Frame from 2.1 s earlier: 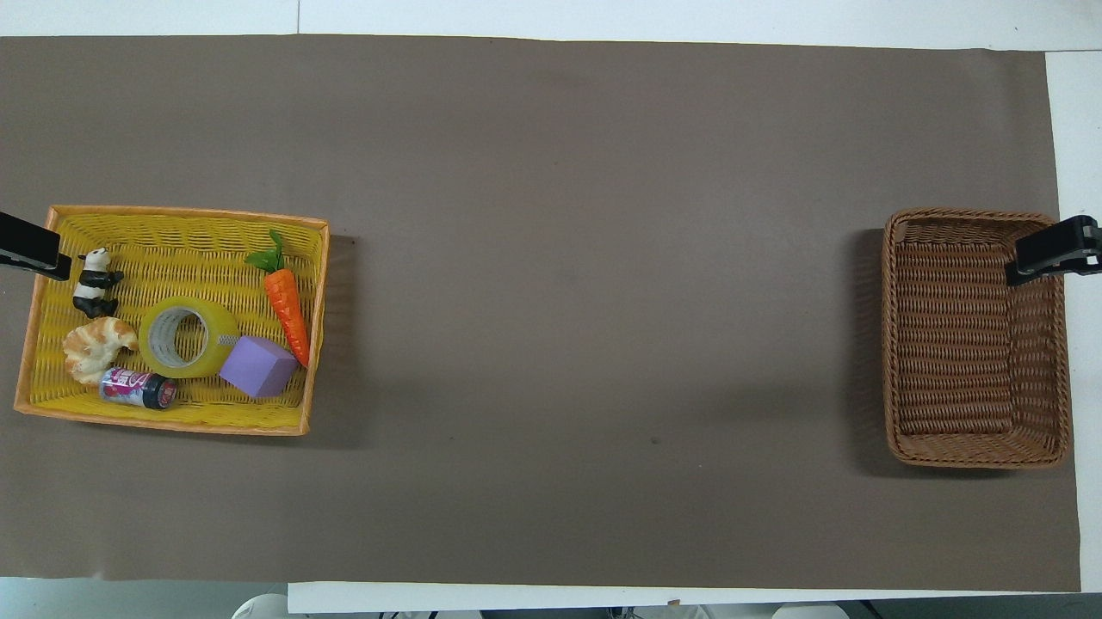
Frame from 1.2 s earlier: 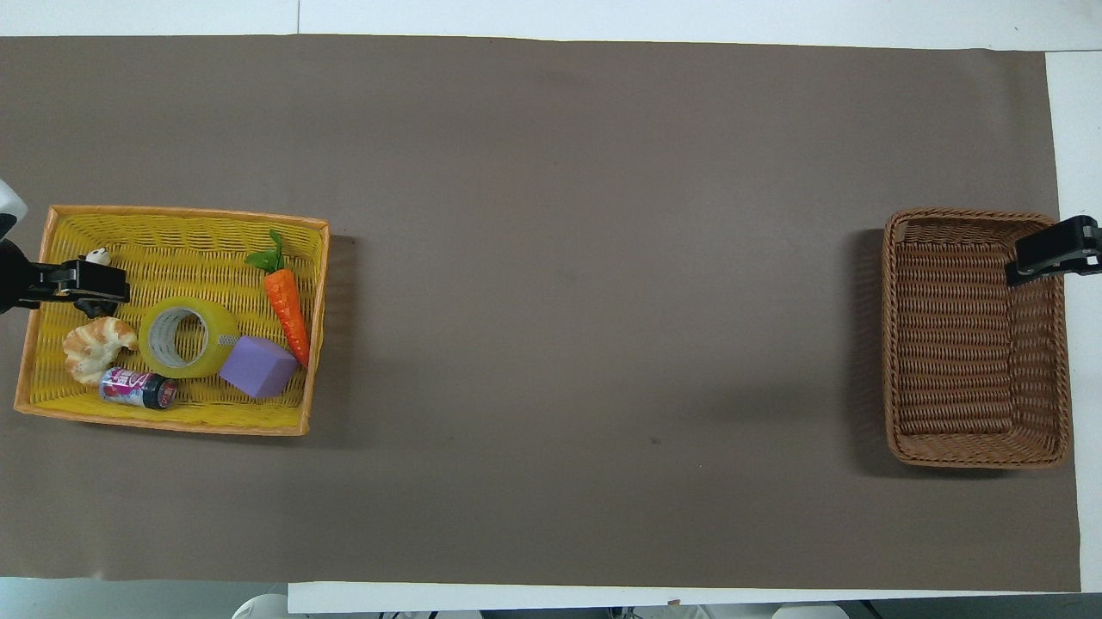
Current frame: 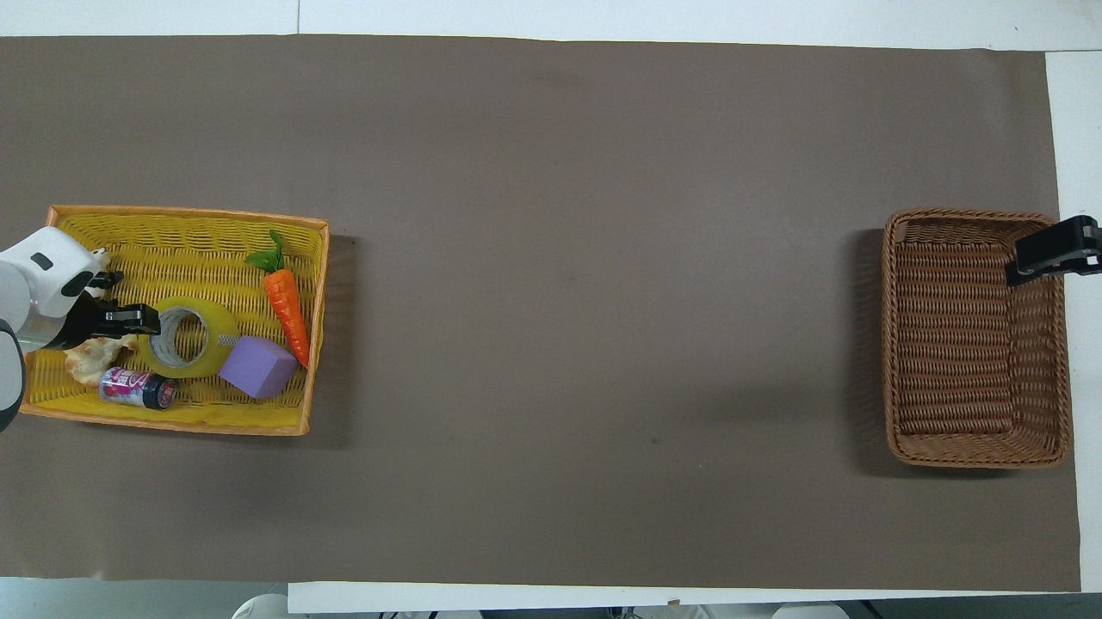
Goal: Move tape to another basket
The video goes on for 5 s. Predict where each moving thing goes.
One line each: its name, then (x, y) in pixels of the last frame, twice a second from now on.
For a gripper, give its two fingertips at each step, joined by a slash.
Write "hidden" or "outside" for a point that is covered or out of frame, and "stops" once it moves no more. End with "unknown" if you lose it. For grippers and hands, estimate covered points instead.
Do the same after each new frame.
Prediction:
yellow tape roll: (188, 337) (188, 337) (188, 337) (188, 338) (199, 329) (250, 270) (389, 259) (467, 270) (477, 277) (492, 287) (492, 285)
robot's left gripper: (151, 324)/(114, 328) (162, 337)/(126, 341) (167, 342)/(136, 346) (176, 348)/(152, 351) (162, 339)/(147, 340) (197, 279)/(178, 282) (367, 276)/(350, 283) (442, 289)/(424, 296) (455, 297)/(437, 305) (467, 304)/(448, 311) (467, 303)/(449, 311)
robot's right gripper: outside/(1013, 275) outside/(1013, 275) outside/(1013, 275) outside/(1013, 275) outside/(1013, 275) outside/(1013, 275) (1055, 288)/(974, 286) (833, 270)/(799, 251) (622, 286)/(575, 260) (566, 305)/(515, 276) (555, 306)/(512, 282)

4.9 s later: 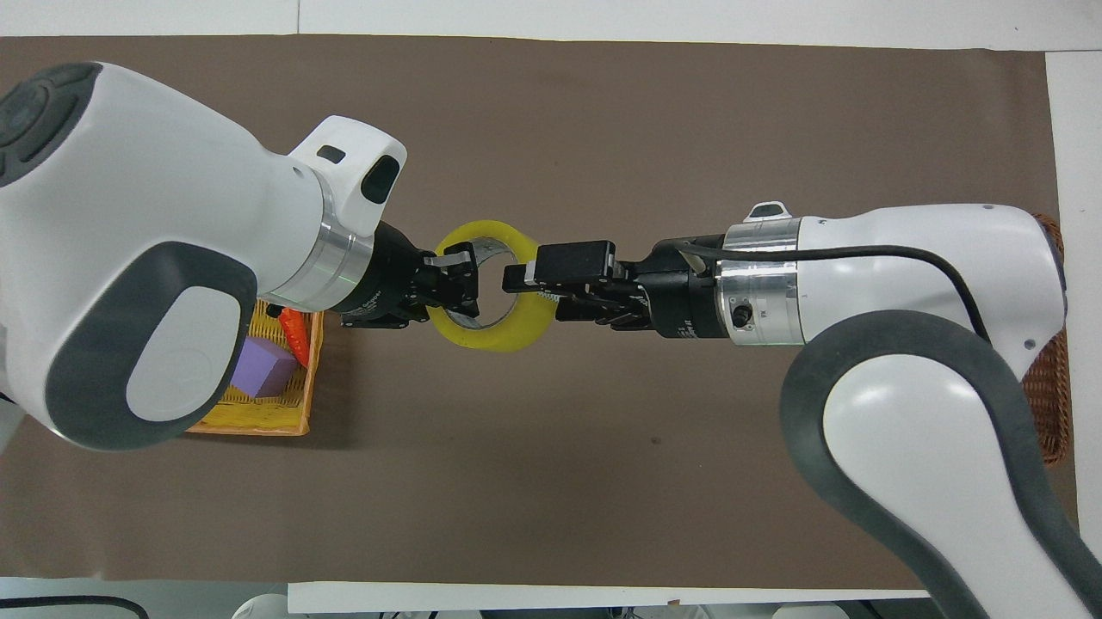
yellow tape roll: (492, 285) (491, 286) (491, 287) (579, 291) (830, 306) (976, 347) (975, 354) (973, 354) (977, 350) (975, 339) (975, 339)
robot's left gripper: (467, 303)/(449, 311) (466, 303)/(448, 310) (478, 299)/(440, 317) (256, 242)/(176, 279) (39, 247)/outside (35, 248)/outside (46, 249)/outside (82, 259)/outside (98, 259)/(3, 263) (106, 256)/(13, 259) (99, 252)/(5, 256)
robot's right gripper: (561, 307)/(512, 280) (546, 304)/(516, 287) (547, 307)/(517, 290) (554, 309)/(525, 292) (831, 294)/(819, 284) (1016, 364)/(1012, 364) (1010, 368)/(1005, 370) (1003, 363)/(997, 365) (1014, 355)/(1001, 364) (1078, 294)/(1039, 324) outside/(1037, 307)

